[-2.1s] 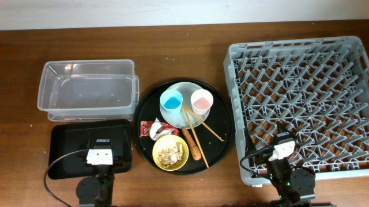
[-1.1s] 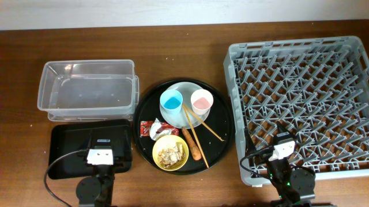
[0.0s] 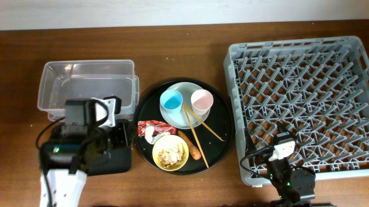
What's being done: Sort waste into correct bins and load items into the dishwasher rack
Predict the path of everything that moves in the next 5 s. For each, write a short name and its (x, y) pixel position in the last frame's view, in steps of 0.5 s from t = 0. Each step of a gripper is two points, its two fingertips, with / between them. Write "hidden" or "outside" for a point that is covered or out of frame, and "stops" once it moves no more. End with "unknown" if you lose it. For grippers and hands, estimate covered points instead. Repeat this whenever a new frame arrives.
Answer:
crumpled white napkin: (155, 135) (156, 136) (141, 97) hidden (107, 98) stops
red wrapper: (157, 128) (157, 128) (157, 128) (157, 128) (157, 128) (157, 128) (157, 128) (157, 128) (157, 128) (158, 124) (159, 112)
robot's left gripper: (128, 130)/(135, 130) (146, 136)/(156, 135) (128, 96)/(128, 96) (100, 95)/(123, 88) (135, 134)/(153, 119) (142, 136)/(152, 120) (140, 121)/(157, 131) (151, 126)/(155, 134) (149, 123)/(153, 136) (153, 128)/(153, 128) (149, 106)/(149, 106)

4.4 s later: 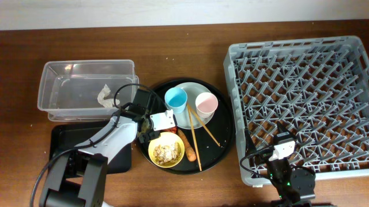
red wrapper: (158, 126) (159, 112) hidden hidden (88, 93) stops
yellow bowl: (166, 149) (166, 149) (166, 149) (166, 149) (166, 149) (166, 149) (161, 143) (127, 138) (86, 134) (88, 129) (93, 129)
rice and food scraps: (166, 153) (166, 153) (166, 153) hidden hidden hidden hidden hidden (84, 154) (85, 154) (85, 151)
robot's left gripper: (153, 128)/(153, 128) (152, 113)/(152, 113) (99, 89)/(107, 91) (141, 107)/(168, 115) (178, 146)/(187, 147) (181, 152)/(190, 154) (184, 151)/(184, 151) (123, 128)/(123, 128) (86, 129)/(86, 129) (83, 125)/(83, 125) (85, 127)/(85, 127)

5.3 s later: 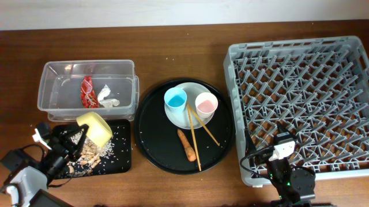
yellow bowl: (95, 129) (116, 120) (148, 131) (156, 131) stops
carrot: (187, 145) (187, 145) (187, 145) (187, 145) (187, 145) hidden hidden hidden hidden hidden (106, 145)
robot's left gripper: (87, 126)/(87, 126) (120, 117)/(120, 117) (170, 129)/(170, 129) (160, 131)/(173, 130) (183, 129)/(199, 132) (183, 148)/(194, 146) (185, 152)/(191, 151) (183, 144)/(189, 142) (104, 144)/(108, 139) (96, 153)/(108, 138) (140, 121)/(160, 113)

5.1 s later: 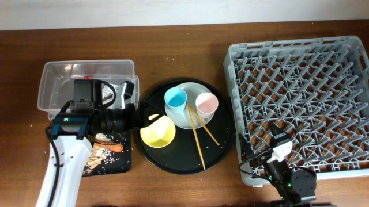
blue cup: (176, 99) (176, 99) (176, 99) (177, 101) (176, 92) (185, 86) (202, 101) (203, 101) (205, 95) (247, 78) (298, 59)
robot's left gripper: (143, 120)/(162, 113) (141, 116)/(159, 111) (160, 98)/(173, 95) (167, 103)/(172, 101) (167, 101)/(167, 101) (174, 85)/(174, 85) (190, 95)/(190, 95) (191, 95)/(191, 95) (190, 101)/(191, 101) (169, 95)/(186, 92) (153, 100)/(176, 94)
robot's right gripper: (241, 134)/(268, 123) (255, 120)/(287, 112) (248, 115)/(278, 113) (250, 118)/(281, 117) (255, 123)/(286, 121) (219, 126)/(231, 104) (216, 117)/(213, 98) (204, 121)/(202, 102) (202, 109)/(201, 96) (238, 84)/(245, 79) (293, 67)/(305, 70)

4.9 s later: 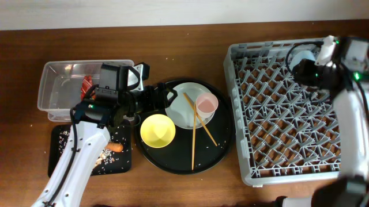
blue cup: (303, 61) (285, 54) (281, 64) (276, 73) (276, 73) (277, 73) (277, 74) (277, 74) (277, 74) hidden hidden
wooden chopstick: (194, 137) (194, 137) (194, 137) (194, 137) (194, 137) (194, 137) (194, 137) (193, 137) (191, 132) (232, 105) (259, 102)
robot's left gripper: (153, 100)/(176, 94) (152, 100)/(175, 94) (152, 100)/(175, 94) (152, 100)/(175, 94) (152, 95)/(175, 89) (167, 97)/(185, 95) (101, 106)/(126, 91) stops
robot's right gripper: (295, 70)/(308, 73) (277, 61)/(290, 63) (277, 67)/(290, 68) (275, 67)/(294, 69) (267, 66)/(293, 71) (260, 80)/(285, 86) (172, 133)/(199, 126) (188, 152)/(197, 151) (192, 153)/(192, 153) (234, 110)/(235, 110) (252, 104)/(267, 102)

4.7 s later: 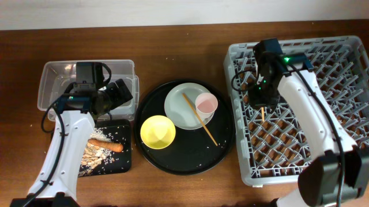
wooden chopstick: (261, 89) (258, 110) stops
wooden chopstick: (200, 119) (200, 119) (200, 119) (200, 119) (200, 119) hidden (185, 110) (223, 90) (248, 81) hidden hidden
robot's left gripper: (101, 106)/(126, 91) (101, 106)/(126, 91) (101, 106)/(126, 91) (101, 106)/(126, 91) (101, 106)/(126, 91) (101, 106)/(126, 91) (101, 106)/(126, 91) (101, 106)/(126, 91) (101, 106)/(126, 91) (101, 106)/(126, 91) (147, 97)/(168, 89)
robot's right gripper: (260, 102)/(260, 102) (251, 106)/(269, 104) (211, 117)/(224, 114) (192, 132)/(204, 123) (206, 144)/(215, 137) (209, 145)/(214, 141) (211, 144)/(211, 144) (231, 119)/(231, 119) (256, 110)/(257, 110) (245, 113)/(264, 110) (260, 108)/(284, 113)

